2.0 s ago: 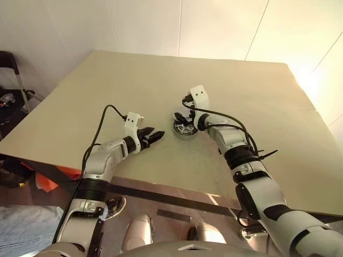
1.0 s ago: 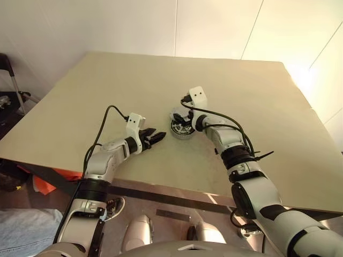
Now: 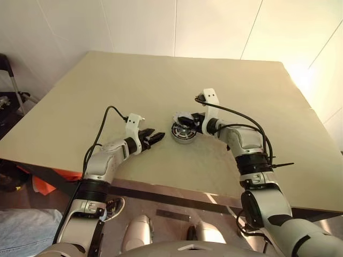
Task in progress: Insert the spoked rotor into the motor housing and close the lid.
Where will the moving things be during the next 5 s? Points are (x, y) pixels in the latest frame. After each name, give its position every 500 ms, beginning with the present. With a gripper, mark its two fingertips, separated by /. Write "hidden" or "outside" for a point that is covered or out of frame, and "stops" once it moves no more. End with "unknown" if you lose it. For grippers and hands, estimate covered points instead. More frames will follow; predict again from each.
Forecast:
gray round lid: (184, 119) (186, 122) (188, 127) (190, 132) (190, 132) (190, 132) (191, 132) (192, 133) (195, 135) (199, 137) (199, 138)
silver motor housing: (184, 133) (185, 134) (188, 135) (190, 137) (190, 137) (190, 137) (191, 138) (192, 139) (195, 140) (199, 143) (199, 143)
right gripper: (177, 118)/(190, 114) (180, 123)/(192, 117) (182, 129)/(193, 120) (184, 134)/(194, 124) (184, 134)/(194, 124) (183, 134)/(194, 124) (185, 136)/(195, 124) (186, 138)/(196, 125) (189, 140)/(199, 127) (193, 142)/(203, 129) (193, 143)/(203, 131)

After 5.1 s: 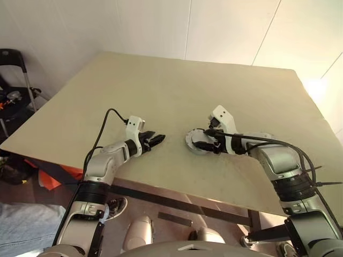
gray round lid: (199, 139) (199, 139) (199, 136) (200, 137) (200, 137) (200, 137) (200, 138) (200, 138) (204, 139) (206, 139) (207, 140)
left gripper: (166, 135)/(155, 132) (166, 135)/(155, 132) (166, 136)/(156, 133) (167, 136)/(156, 133) (177, 133)/(169, 133) (192, 128)/(187, 133) (191, 131)/(186, 134) (194, 133)/(189, 137) (196, 132)/(191, 137) (198, 133)/(193, 138) (200, 133)/(194, 138)
right gripper: (192, 143)/(203, 132) (193, 143)/(203, 131) (193, 140)/(204, 128) (194, 141)/(204, 129) (194, 141)/(204, 129) (194, 142)/(204, 129) (195, 142)/(205, 130) (194, 142)/(205, 130) (200, 109)/(214, 100) (226, 129)/(232, 133) (218, 140)/(229, 148)

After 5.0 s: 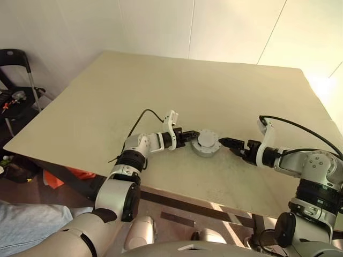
gray round lid: (207, 140) (206, 141) (202, 140) (198, 139) (197, 138) (194, 126) (183, 104) (177, 106) (172, 107) (170, 108) (170, 112)
silver motor housing: (205, 145) (205, 146) (202, 145) (197, 144) (197, 142) (195, 130) (184, 109) (178, 110) (172, 111) (171, 112) (171, 116)
left gripper: (200, 133)/(194, 138) (200, 133)/(194, 138) (197, 132)/(191, 137) (194, 130)/(188, 135) (193, 128)/(188, 134) (164, 118)/(160, 124) (162, 119)/(158, 125) (164, 110)/(162, 121) (165, 101)/(165, 117) (169, 102)/(168, 115) (170, 107)/(168, 120)
right gripper: (218, 140)/(229, 148) (208, 138)/(219, 149) (203, 136)/(214, 147) (199, 137)/(207, 146) (199, 135)/(206, 145) (198, 119)/(203, 131) (188, 98)/(191, 110) (181, 98)/(186, 110) (175, 99)/(180, 111) (172, 100)/(178, 112) (180, 87)/(188, 101)

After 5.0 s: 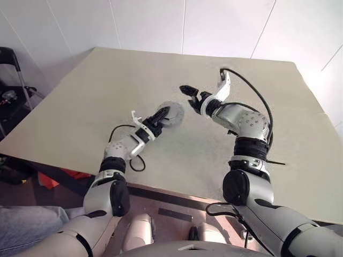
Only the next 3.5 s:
gray round lid: (170, 112) (124, 112) (117, 114) (122, 112) (120, 113) stops
silver motor housing: (171, 116) (124, 115) (118, 117) (123, 115) (121, 116) stops
left gripper: (170, 107)/(168, 120) (124, 106)/(125, 116) (112, 101)/(115, 116) (125, 92)/(116, 102) (148, 106)/(136, 108) (170, 120)/(156, 114) (171, 120)/(157, 114) (173, 119)/(158, 113)
right gripper: (180, 87)/(188, 101) (193, 93)/(203, 104) (193, 93)/(203, 104) (202, 94)/(217, 95) (207, 108)/(222, 104) (212, 122)/(228, 114) (209, 120)/(225, 112) (207, 117)/(223, 109)

